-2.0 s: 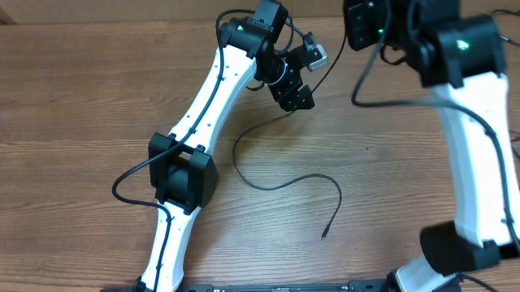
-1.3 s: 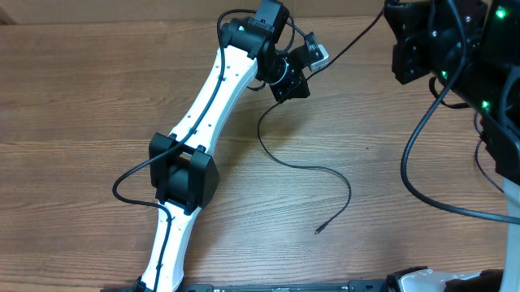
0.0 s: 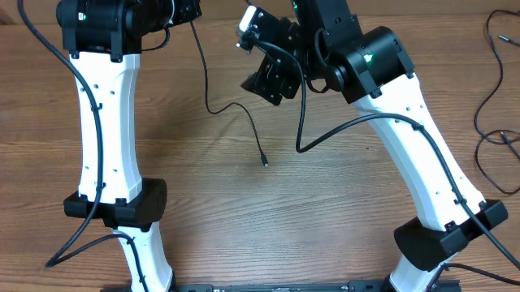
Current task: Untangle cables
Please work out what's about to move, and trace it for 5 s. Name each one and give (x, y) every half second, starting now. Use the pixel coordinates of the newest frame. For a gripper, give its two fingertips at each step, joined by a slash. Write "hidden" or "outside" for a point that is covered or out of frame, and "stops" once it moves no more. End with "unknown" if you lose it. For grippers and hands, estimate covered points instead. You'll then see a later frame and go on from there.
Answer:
thin black USB cable: (221, 102) (221, 104) (235, 103) (253, 101) hidden hidden hidden hidden hidden (483, 157) (483, 157)
robot's left gripper: outside outside (203, 0)/(204, 0) (145, 4)/outside (179, 18)/(227, 30) (213, 29)/(257, 50) (212, 47)/(255, 67) (212, 47)/(255, 67) (212, 47)/(255, 67) outside outside
robot's right gripper: (245, 85)/(261, 46) (223, 95)/(233, 57) (213, 90)/(214, 85) (273, 56)/(273, 56) (422, 20)/(422, 20) outside outside outside outside outside (427, 39)/outside

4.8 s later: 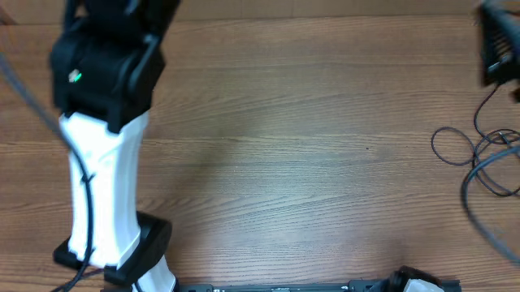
robot's left gripper: outside outside outside/(138, 11) outside/(149, 11) outside/(151, 13) outside/(157, 10) outside/(160, 23) (99, 8)/(176, 30) outside (128, 83)/(185, 85) (133, 164)/(178, 159)
robot's right gripper: (469, 14)/outside (382, 109)/(442, 42) outside (437, 221)/outside (384, 160)/(437, 152) (378, 166)/(423, 164) (375, 169)/(420, 167) stops

